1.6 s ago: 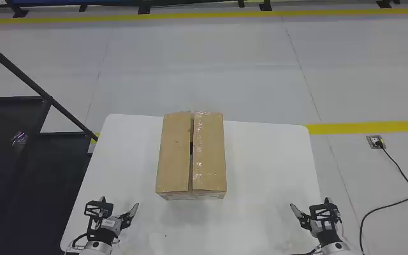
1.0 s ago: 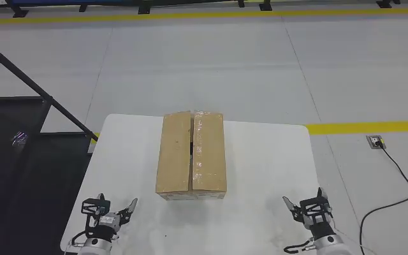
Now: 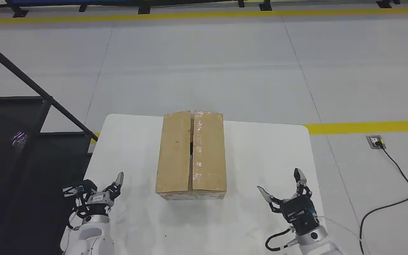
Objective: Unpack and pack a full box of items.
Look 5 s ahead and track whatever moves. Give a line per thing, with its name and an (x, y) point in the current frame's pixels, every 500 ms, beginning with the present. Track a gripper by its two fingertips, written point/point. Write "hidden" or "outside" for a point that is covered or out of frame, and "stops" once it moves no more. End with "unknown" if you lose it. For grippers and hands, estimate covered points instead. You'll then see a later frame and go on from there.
brown cardboard box: (192, 156) (192, 156) (193, 156) (195, 157) (196, 157) (199, 157) (202, 157) stops
robot's left gripper: (87, 183)/(124, 173) (92, 181)/(130, 171) (125, 173)/(160, 173) (129, 175)/(165, 178) (136, 177)/(171, 184) (145, 179)/(180, 189) (152, 181)/(187, 194) (148, 182)/(183, 193) (158, 184)/(192, 198) (155, 183)/(190, 196) (156, 182)/(191, 195)
robot's right gripper: (256, 189)/(299, 169) (244, 198)/(284, 170) (236, 197)/(272, 168) (235, 197)/(270, 166) (235, 197)/(270, 166) (238, 199)/(274, 169) stops

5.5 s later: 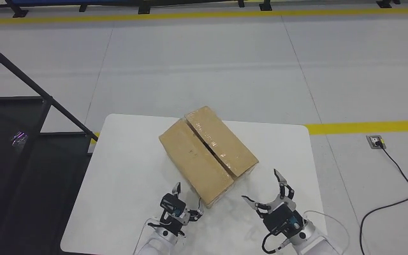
brown cardboard box: (208, 156) (208, 156) (209, 155) (210, 154) (211, 154) (211, 154) (211, 154) (211, 154) (211, 154) (211, 160) (213, 165)
robot's left gripper: (176, 182)/(210, 201) (173, 182)/(207, 200) (192, 183)/(225, 207) (189, 186)/(222, 211) (153, 185)/(191, 201) (148, 183)/(187, 197) (145, 184)/(183, 196) (145, 183)/(182, 194) (145, 183)/(183, 195) (133, 181)/(172, 186) (128, 182)/(167, 183)
robot's right gripper: (241, 199)/(277, 168) (241, 197)/(278, 167) (240, 202)/(277, 171) (245, 200)/(284, 170) (237, 195)/(265, 165) (237, 196)/(255, 172) (233, 190)/(243, 171) (220, 190)/(236, 172) (222, 178)/(223, 178) (223, 187)/(223, 187) (228, 198)/(228, 197)

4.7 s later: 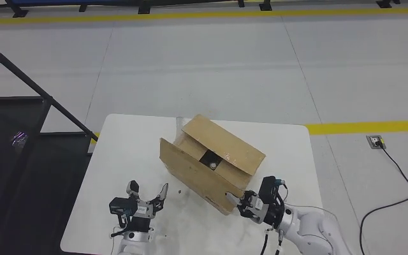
brown cardboard box: (212, 164) (214, 166) (214, 166) (215, 165) (214, 162) (215, 160) (215, 159) (215, 159) (217, 158) (219, 157) (220, 157)
clear tape strip: (179, 127) (177, 129) (177, 129) (176, 129) (175, 129) (172, 130) (171, 131) (171, 131) (170, 133) (169, 135) (168, 138)
robot's left gripper: (130, 181)/(169, 184) (125, 182)/(164, 182) (124, 183)/(163, 183) (130, 180)/(170, 181) (131, 181)/(170, 183) (131, 183)/(170, 185) (120, 184)/(160, 181) (110, 186)/(148, 176) (116, 180)/(155, 172) (124, 179)/(162, 172) (131, 171)/(170, 167)
robot's right gripper: (225, 193)/(225, 193) (231, 195)/(232, 195) (236, 205)/(255, 181) (234, 220)/(266, 195) (239, 207)/(271, 187) (245, 200)/(277, 182) (250, 194)/(283, 178) (242, 205)/(273, 184) (244, 197)/(276, 179) (257, 190)/(291, 177) (257, 210)/(283, 180)

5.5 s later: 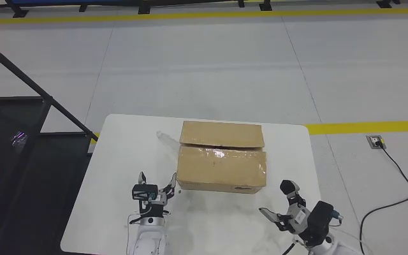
clear tape strip: (168, 140) (168, 140) (168, 140) (168, 140) (168, 140) (168, 140) (163, 143) (159, 148) (158, 155) stops
robot's left gripper: (138, 173)/(177, 174) (121, 176)/(163, 176) (124, 176)/(165, 176) (120, 157)/(159, 157) (127, 155)/(164, 158) (145, 143)/(177, 151) (142, 138)/(176, 140) (119, 149)/(156, 144) (121, 159)/(156, 157) (123, 160)/(158, 162) (122, 166)/(158, 169)
robot's right gripper: (259, 212)/(286, 180) (264, 212)/(289, 181) (263, 215)/(288, 182) (267, 217)/(293, 186) (268, 218)/(295, 186) (265, 219)/(292, 187) (266, 222)/(294, 190) (261, 217)/(287, 183) (257, 214)/(283, 179) (255, 209)/(281, 175) (248, 204)/(272, 168)

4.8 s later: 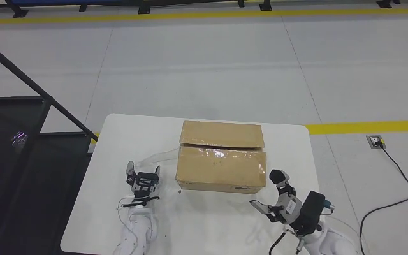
brown cardboard box: (222, 157) (222, 157) (222, 157) (222, 157) (222, 157) (222, 157) (222, 158) (221, 161) (221, 166) stops
robot's left gripper: (126, 162)/(160, 166) (111, 171)/(150, 174) (105, 173)/(145, 174) (118, 171)/(153, 175) (118, 171)/(146, 175) (118, 172)/(146, 175) (122, 173)/(151, 177) (125, 173)/(154, 177) (132, 173)/(159, 182) (135, 174)/(160, 184) (153, 178)/(175, 194)
robot's right gripper: (250, 204)/(275, 170) (254, 200)/(272, 162) (256, 195)/(273, 158) (273, 186)/(276, 156) (291, 161)/(280, 152) (279, 152)/(268, 152) (283, 156)/(261, 152) (263, 202)/(246, 187) (252, 225)/(243, 205) (253, 225)/(243, 203) (246, 224)/(241, 205)

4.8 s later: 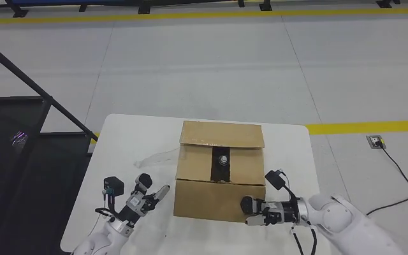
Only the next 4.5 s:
robot's left gripper: (145, 175)/(169, 188) (160, 181)/(183, 197) (162, 183)/(185, 200) (162, 184)/(185, 200) (162, 184)/(186, 200) (163, 184)/(187, 200) (163, 186)/(187, 201) (165, 186)/(187, 201) (171, 195)/(185, 209) (179, 202)/(183, 209)
robot's right gripper: (248, 224)/(242, 204) (243, 225)/(240, 204) (253, 209)/(243, 187) (265, 204)/(248, 181) (273, 163)/(257, 164) (270, 138)/(258, 149) (259, 108)/(254, 122) (257, 106)/(254, 119) (256, 100)/(255, 115) (253, 98)/(253, 113)

